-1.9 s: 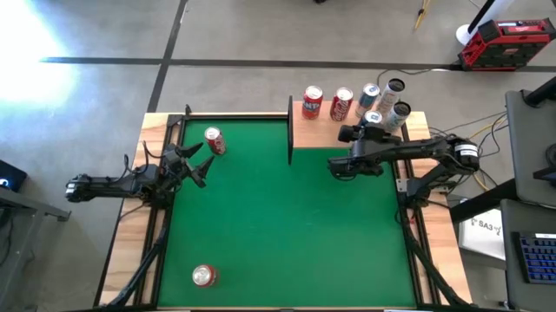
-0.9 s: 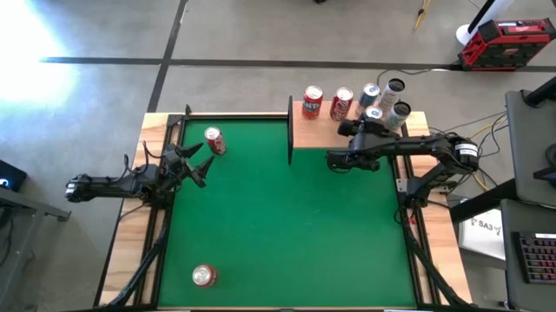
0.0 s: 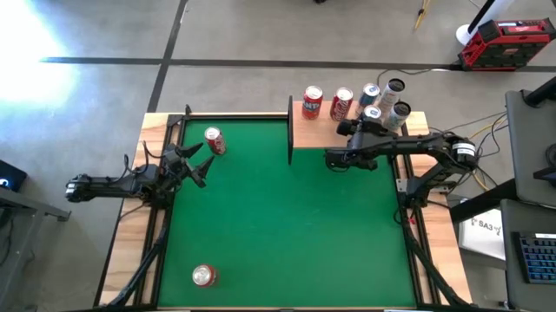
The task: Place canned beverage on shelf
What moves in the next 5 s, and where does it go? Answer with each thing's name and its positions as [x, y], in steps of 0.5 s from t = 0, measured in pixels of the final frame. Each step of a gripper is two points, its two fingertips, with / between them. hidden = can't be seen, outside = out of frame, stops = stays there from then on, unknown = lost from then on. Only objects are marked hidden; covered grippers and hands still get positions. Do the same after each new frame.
robot's right gripper: [361, 114]/[376, 118] [358, 115]/[378, 121] [353, 127]/[374, 132] [353, 148]/[374, 152] [348, 185]/[369, 187] [300, 207]/[318, 205] [284, 212]/[301, 204] [278, 209]/[295, 199] [305, 194]/[317, 189] [310, 193]/[314, 187] [310, 195]/[311, 188]

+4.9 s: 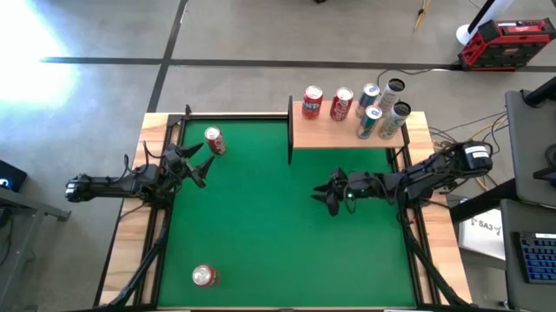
robot's left gripper: [204, 144]/[214, 156] [204, 144]/[214, 156] [204, 144]/[214, 157] [204, 144]/[214, 157] [204, 144]/[214, 157] [204, 144]/[214, 157] [199, 139]/[211, 152] [218, 151]/[224, 158] [213, 155]/[230, 154] [205, 148]/[224, 145] [204, 145]/[225, 139]
robot's right gripper: [310, 195]/[311, 189] [313, 202]/[311, 191] [339, 194]/[338, 183] [350, 189]/[350, 179] stops

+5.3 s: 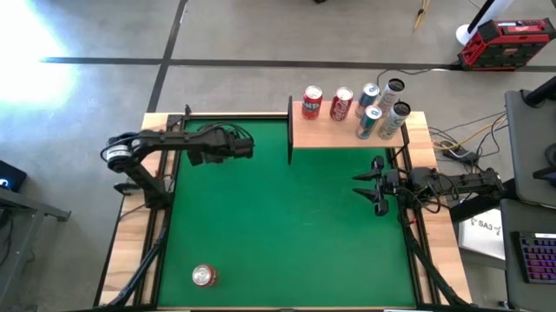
red cola can: hidden hidden hidden hidden hidden [296, 142] [306, 136] [308, 130] stops
robot's left gripper: [204, 145]/[224, 137] [206, 142]/[226, 137] [214, 140]/[229, 138] [232, 137]/[249, 136] [263, 136]/[281, 139] [283, 127]/[300, 134] [299, 122]/[314, 132] [304, 119]/[317, 131] stops

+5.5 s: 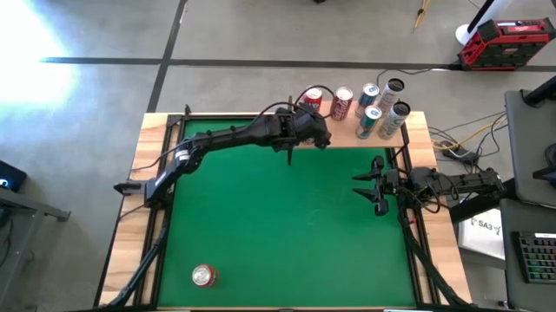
red cola can: [307, 128] [309, 129] [311, 130] [316, 132] [325, 133] [334, 134] [340, 133] [341, 130] stops
robot's left gripper: [300, 117]/[320, 128] [298, 121]/[320, 130] [302, 126]/[319, 132] [309, 127]/[325, 133] [322, 126]/[337, 136] [330, 123]/[344, 134] [336, 123]/[348, 135] stops

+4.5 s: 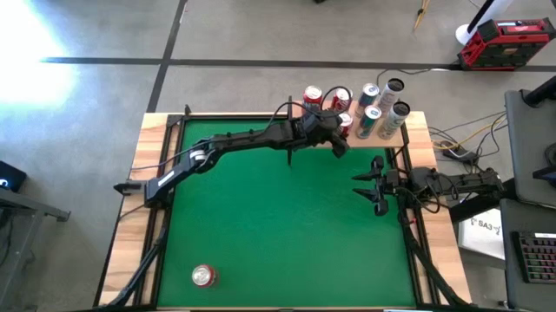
robot's left gripper: [337, 121]/[347, 134] [336, 121]/[347, 134] [333, 120]/[348, 136] [325, 121]/[342, 136] [317, 128]/[334, 142] [275, 148]/[295, 154] [237, 157]/[256, 159] [197, 210]/[216, 206] [188, 254]/[206, 244] [190, 281]/[208, 269] [190, 292]/[208, 279]

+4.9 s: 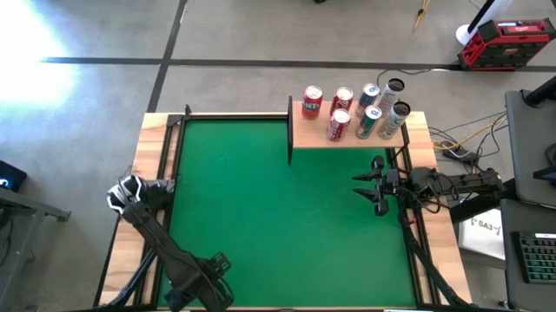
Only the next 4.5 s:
robot's left gripper: [190, 291]/[208, 278] [191, 299]/[215, 281] [195, 301]/[216, 286] [203, 281]/[220, 270] [239, 224]/[257, 224] [258, 192]/[274, 197] [259, 177]/[274, 185] [259, 179]/[277, 187] [264, 185]/[285, 192] [245, 199]/[267, 209]

